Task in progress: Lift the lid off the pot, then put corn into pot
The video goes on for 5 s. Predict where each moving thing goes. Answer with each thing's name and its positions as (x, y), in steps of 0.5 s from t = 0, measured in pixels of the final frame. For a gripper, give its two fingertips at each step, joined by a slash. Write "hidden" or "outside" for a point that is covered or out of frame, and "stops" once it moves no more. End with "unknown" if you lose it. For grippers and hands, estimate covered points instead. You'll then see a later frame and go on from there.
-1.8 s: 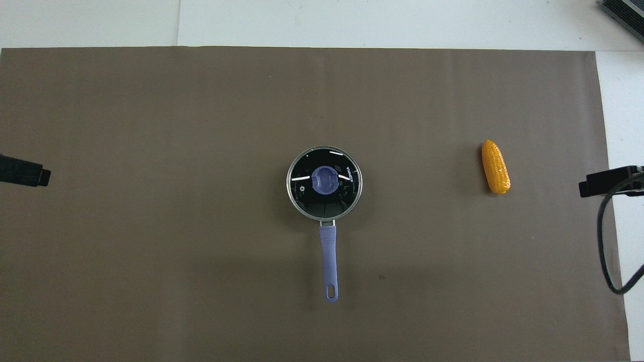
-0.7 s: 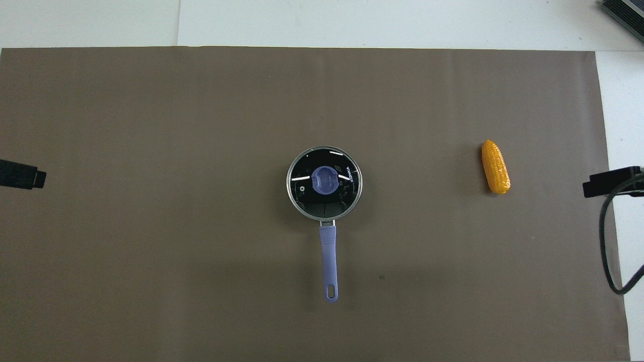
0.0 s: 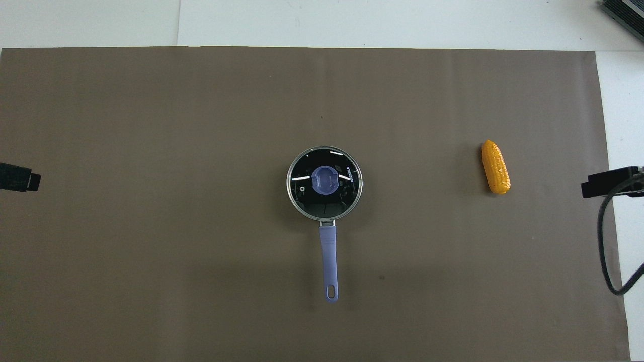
robot's left gripper: (32, 182)/outside (36, 185)/outside (65, 184)/outside (174, 175)/(114, 168) (247, 171)/(193, 166) (306, 176)/(258, 173) (335, 178)/(292, 177) (345, 179)/(305, 180) (349, 182)/(310, 183) (343, 181)/(313, 182) (339, 181)/(313, 181)
robot's right gripper: outside/(588, 190) outside/(588, 190) outside/(588, 190) outside/(587, 189) outside/(588, 189) outside/(586, 191) (640, 179)/(584, 178) (584, 170)/(539, 167) (549, 160)/(509, 159) (522, 162)/(486, 161) (514, 165)/(479, 164)

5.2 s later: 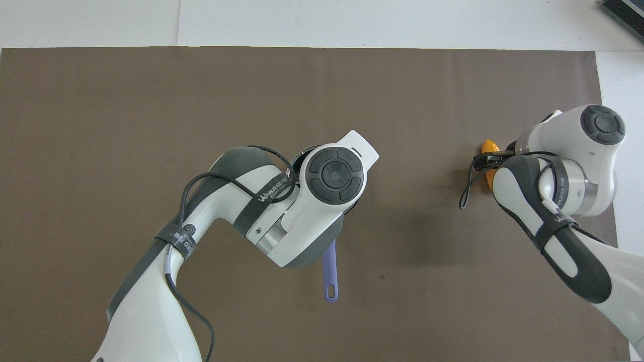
glass lid with blue knob: (323, 181) (315, 178) (267, 169) (228, 166) (189, 170) (144, 168) (122, 168) (132, 178) (136, 182) stops
yellow corn cob: (495, 167) (494, 167) (502, 152) (503, 153) (408, 168) (356, 175) (335, 180) (322, 188) (319, 182) (316, 179) (307, 184)
robot's left gripper: (338, 181)/(312, 181) (327, 182)/(300, 182) (274, 161)/(245, 160) (233, 164)/(206, 159) (183, 168)/(158, 163) (131, 167)/(106, 162) (128, 172)/(105, 168) (136, 181)/(114, 176) (138, 182)/(116, 178) (141, 183)/(119, 178) (136, 167)/(106, 160)
robot's right gripper: (512, 166)/(478, 166) (503, 167)/(483, 166) (506, 153)/(492, 153) (500, 153)/(483, 152) (407, 172)/(391, 166) (349, 178)/(334, 172) (333, 189)/(318, 184) (331, 190)/(317, 185) (327, 183)/(313, 178) (328, 180)/(308, 174) (374, 153)/(336, 143)

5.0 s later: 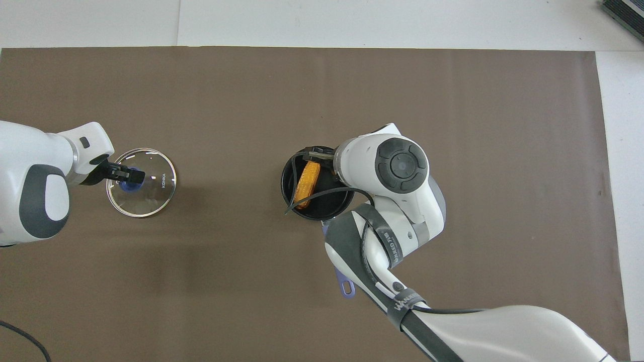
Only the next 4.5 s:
robot's left gripper: (136, 167)/(105, 159) (95, 156)/(49, 142) (41, 164)/outside (37, 173)/outside (39, 174)/outside (25, 174)/outside (21, 177)/outside stops
robot's right gripper: (375, 152)/(337, 143) (465, 146)/(422, 137) (526, 158)/(477, 150) (592, 161)/(535, 157) outside/(597, 170) outside/(593, 172) outside/(589, 173) outside/(600, 201) outside/(606, 205) outside/(606, 205)

